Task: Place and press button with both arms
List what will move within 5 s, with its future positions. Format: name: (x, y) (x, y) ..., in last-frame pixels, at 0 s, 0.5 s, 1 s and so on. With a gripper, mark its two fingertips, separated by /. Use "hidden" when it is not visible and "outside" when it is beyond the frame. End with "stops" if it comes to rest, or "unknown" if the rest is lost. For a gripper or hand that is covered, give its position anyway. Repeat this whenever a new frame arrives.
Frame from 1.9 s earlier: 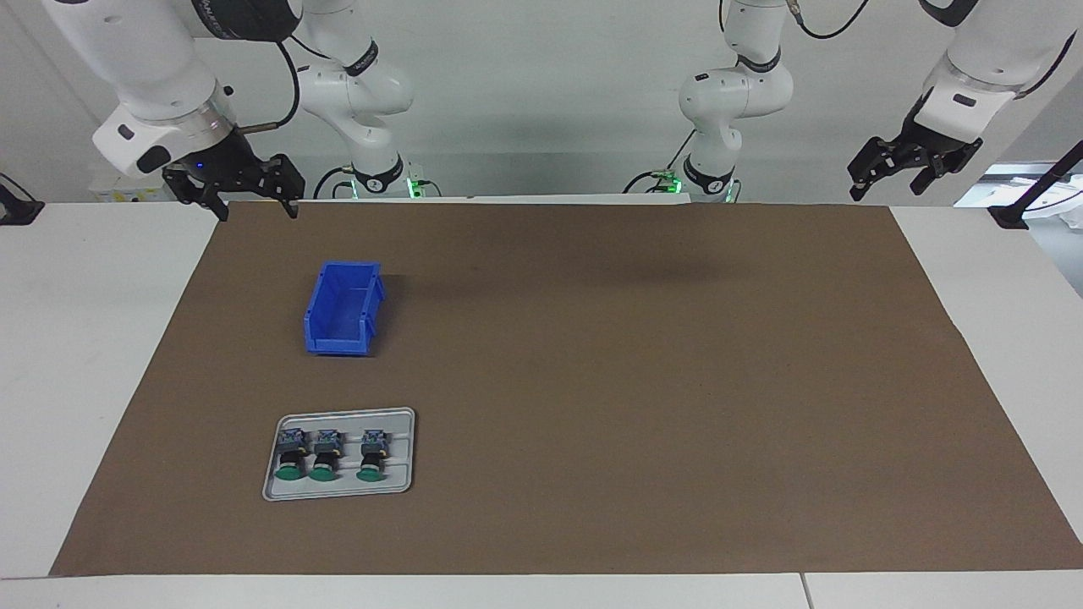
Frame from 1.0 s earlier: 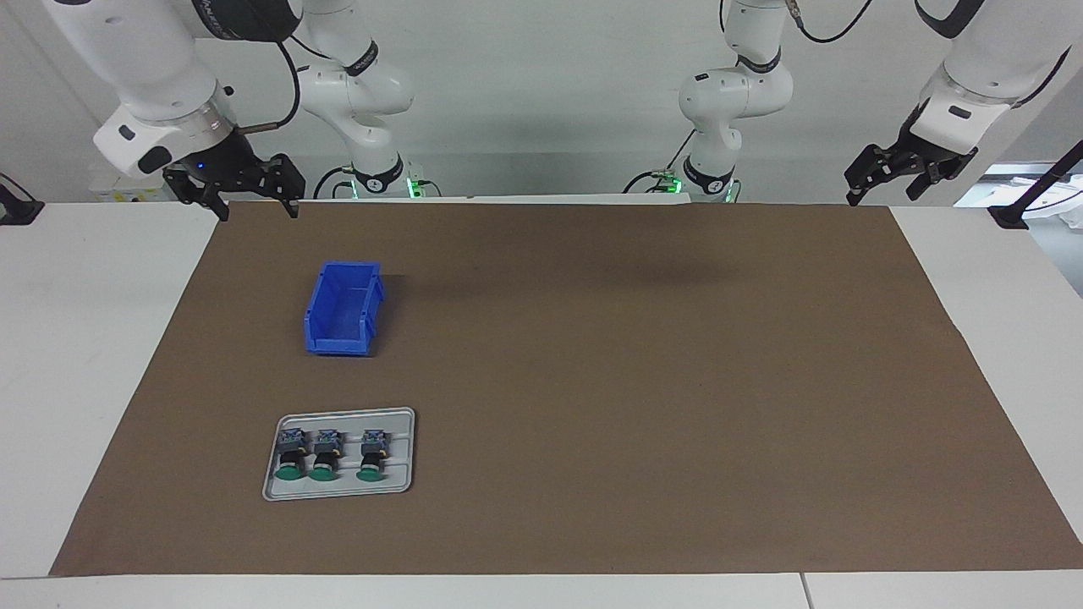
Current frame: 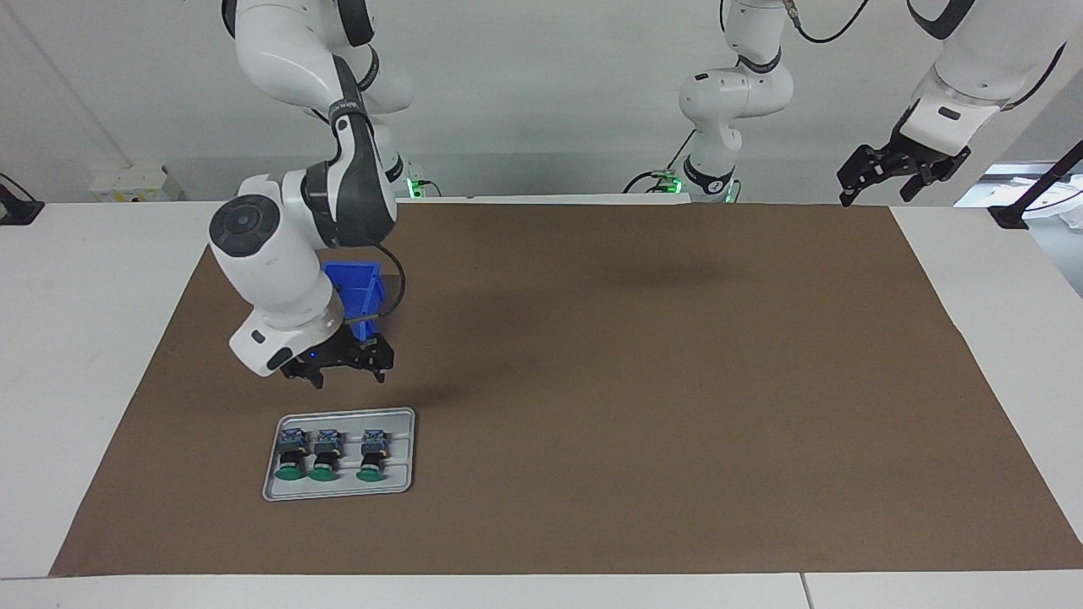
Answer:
green push button: (372, 453) (372, 453) (372, 453) (372, 453) (377, 449) (434, 396) (517, 348) (557, 338) (576, 336) stops
robot's right gripper: (320, 377)/(377, 372) (338, 429)/(389, 424) (346, 447)/(393, 441) (354, 449)/(390, 443) (363, 447)/(385, 443) (426, 383)/(448, 385) (516, 332)/(534, 341) (569, 321)/(577, 337) (581, 329)/(586, 345) (588, 322)/(596, 348) (526, 319)/(541, 358)

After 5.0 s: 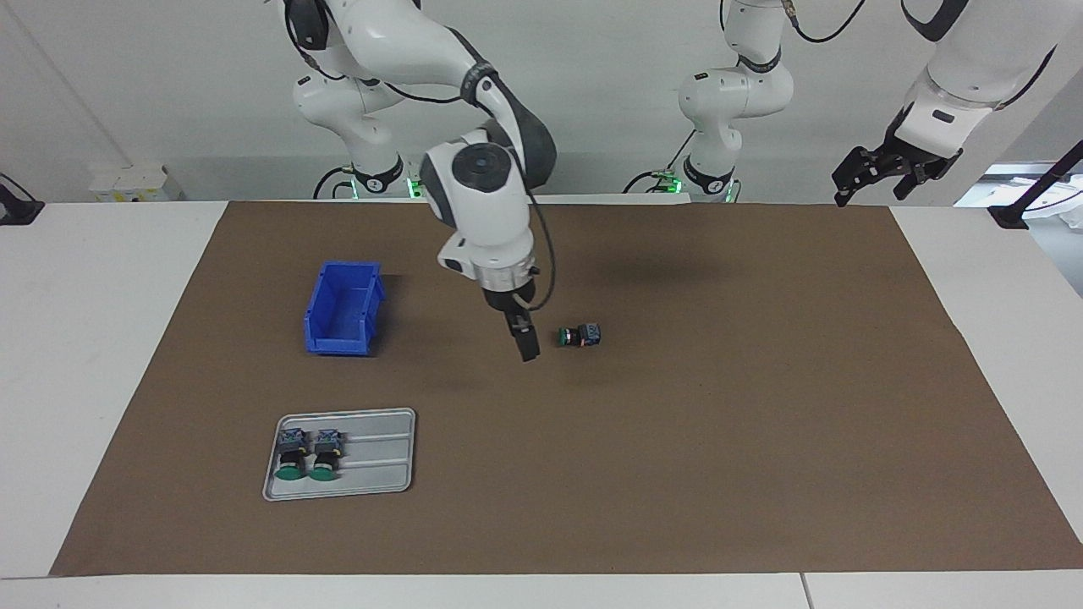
robot's left gripper: (843, 201)/(898, 194) (826, 210)/(873, 193) (754, 242)/(786, 213) (692, 276)/(710, 237) (641, 307)/(647, 265) (599, 331)/(597, 289) (572, 345)/(570, 305) (573, 352)/(569, 312) (574, 355)/(570, 316) (573, 350)/(570, 329) (571, 347)/(570, 333)
robot's right gripper: (511, 318)/(527, 358) (355, 272)/(390, 305) (234, 212)/(288, 225) (231, 212)/(292, 217) stops

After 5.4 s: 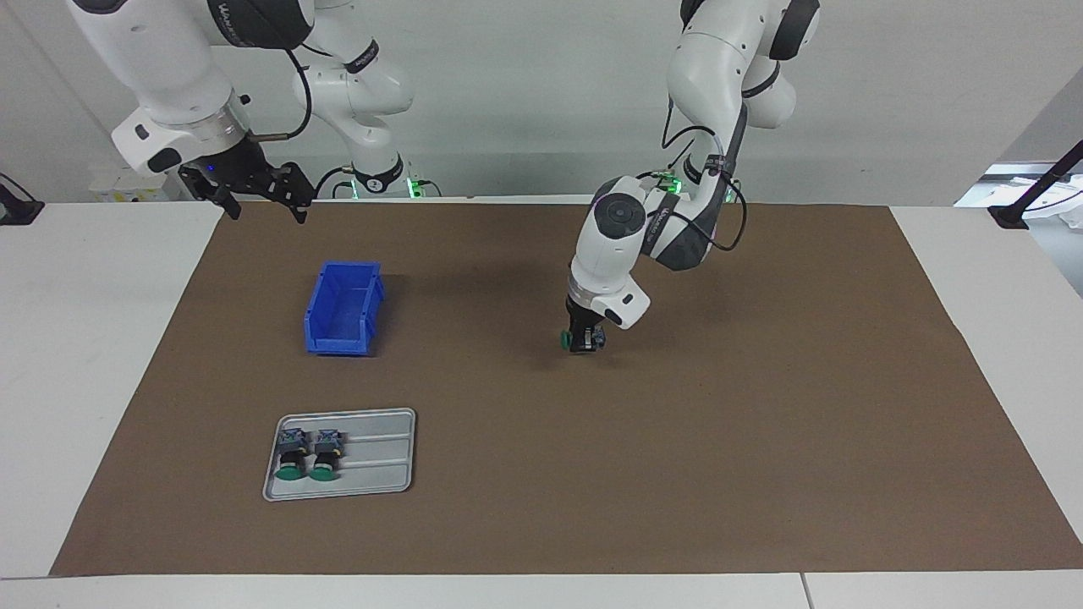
robot's left gripper: (575, 350)/(574, 336) (596, 353)/(595, 338) (592, 356)/(591, 341) (587, 361)/(586, 345) (589, 355)/(587, 341) (583, 348)/(581, 334) (592, 337)/(589, 324) (599, 336)/(596, 323) (593, 336)/(590, 323) stops

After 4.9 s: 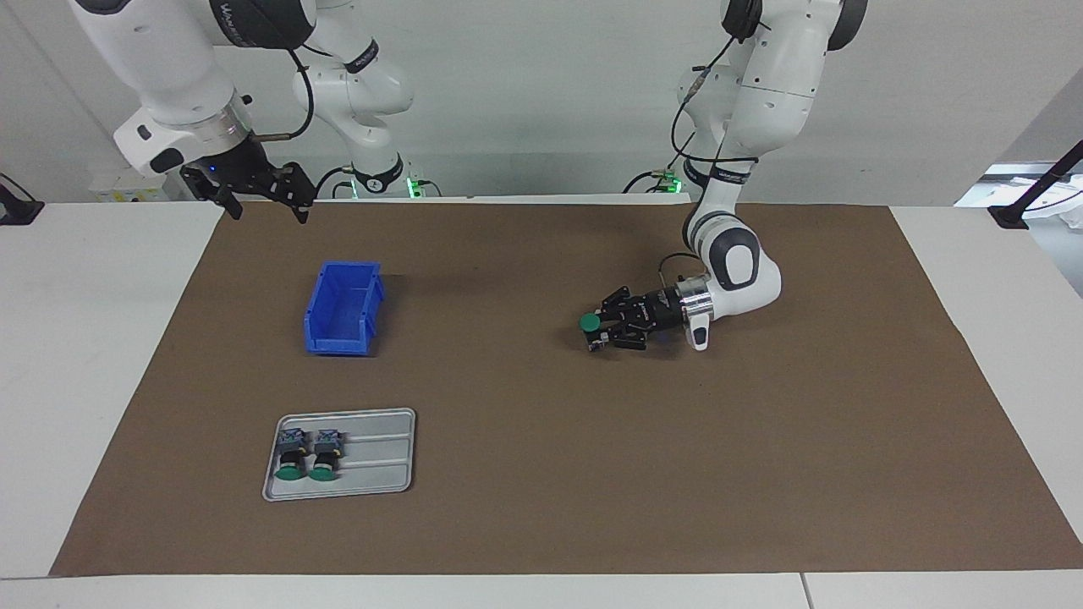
robot's left gripper: (589, 338)/(585, 326) (581, 337)/(578, 324) (580, 336)/(577, 323) (586, 343)/(580, 323) (592, 347)/(582, 314) (595, 341)/(583, 306) (620, 321)/(612, 285) (643, 311)/(642, 280) (666, 306)/(673, 278) (679, 307)/(693, 281) (686, 305)/(713, 284)

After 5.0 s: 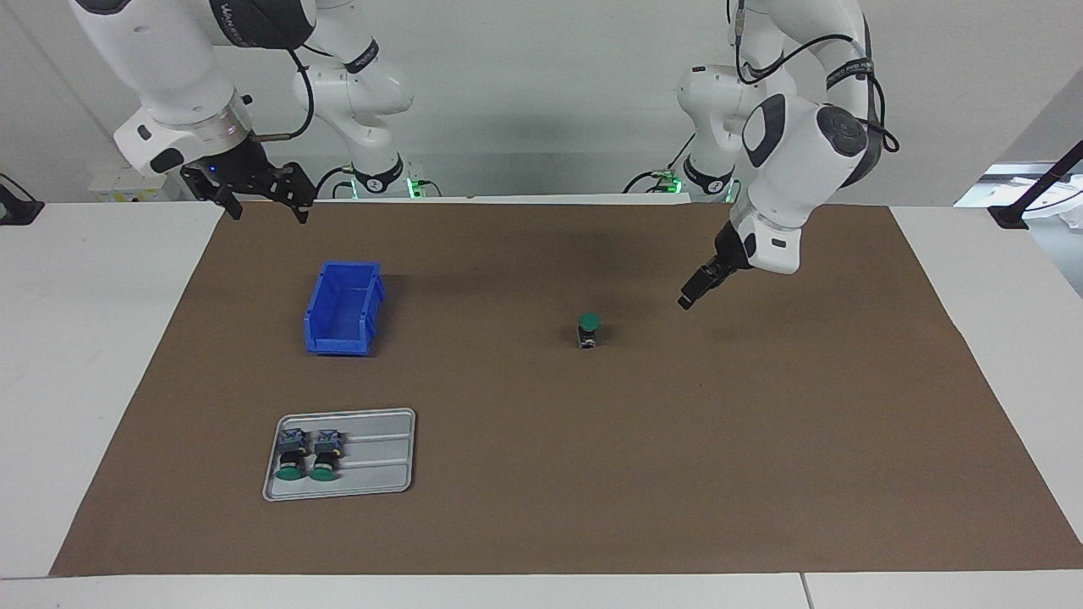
robot's left gripper: (687, 306)/(713, 284) (657, 299)/(687, 287) (613, 301)/(617, 300) (602, 312)/(603, 312) (593, 323)/(593, 322) (589, 324)/(590, 324) (589, 323)/(589, 323) (601, 319)/(604, 318) (641, 320)/(673, 311) (730, 297)/(777, 290) (803, 263)/(852, 258)

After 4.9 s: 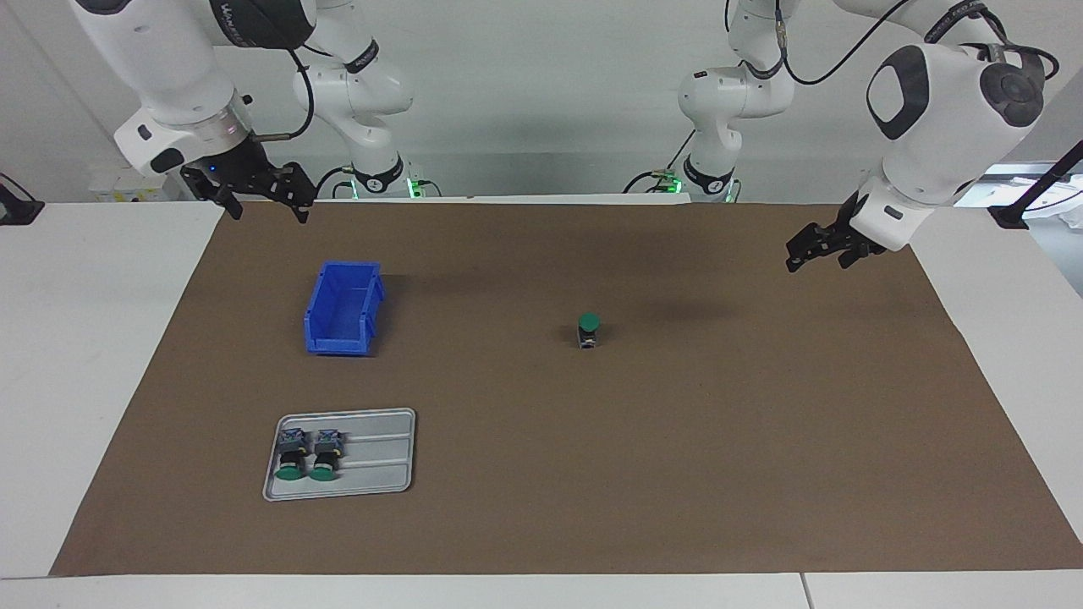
green push button: (587, 330) (587, 330) (587, 330) (587, 330) (587, 330) (587, 330) (556, 328) (501, 321) (382, 296) (337, 294) (337, 303)
robot's left gripper: (794, 267)/(842, 262) (821, 243)/(872, 237) (835, 228)/(887, 224) (837, 222)/(890, 217) (842, 218)/(896, 213) stops
robot's right gripper: (240, 214)/(302, 218) (258, 218)/(319, 218) (419, 248)/(477, 246) (563, 300)/(614, 298) (570, 326)/(617, 324) (571, 328)/(614, 325) (579, 327)/(595, 326) (486, 322)/(505, 320) (360, 288)/(379, 287) (330, 292)/(348, 291) (332, 299)/(349, 299)

